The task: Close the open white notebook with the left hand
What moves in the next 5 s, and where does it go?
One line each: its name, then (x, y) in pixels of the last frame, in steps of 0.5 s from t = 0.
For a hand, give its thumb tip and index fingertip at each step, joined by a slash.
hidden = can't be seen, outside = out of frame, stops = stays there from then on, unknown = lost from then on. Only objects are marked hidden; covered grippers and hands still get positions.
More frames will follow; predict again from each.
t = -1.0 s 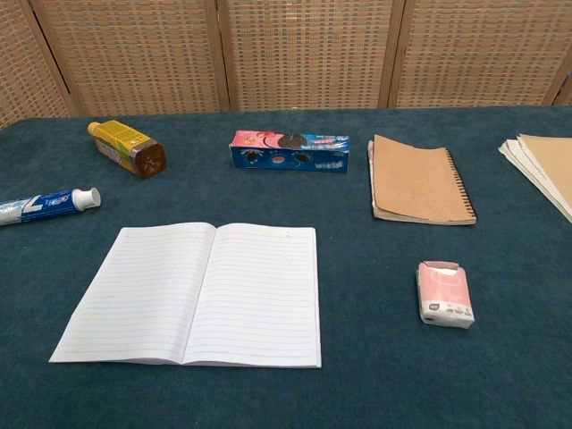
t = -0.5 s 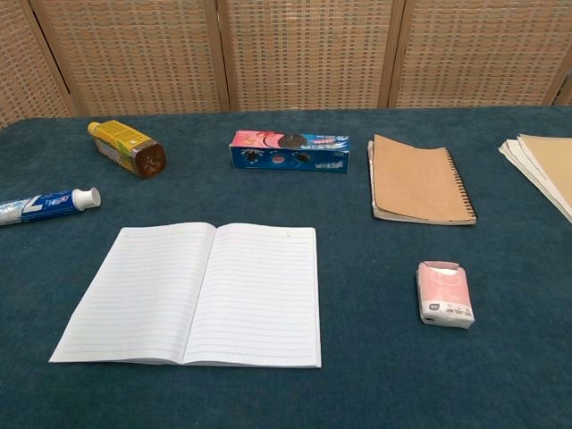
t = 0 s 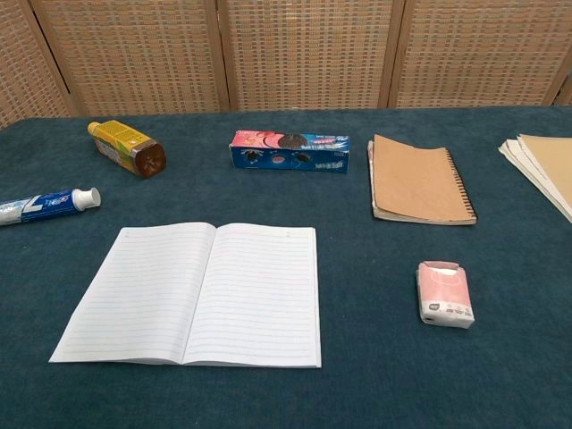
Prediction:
white notebook with yellow-striped cover: (198, 295) (198, 295) (198, 295) (198, 295) (198, 295) (200, 293) (210, 282) (223, 266) (236, 261) (256, 270) (264, 280)
left robot hand: outside outside (47, 310)/(105, 199) (88, 347)/(151, 242) (96, 366)/(161, 266) (107, 362)/(169, 271) (114, 332)/(175, 256) (130, 288)/(199, 222) (158, 266)/(242, 198) (180, 258)/(259, 172) (138, 268)/(204, 154)

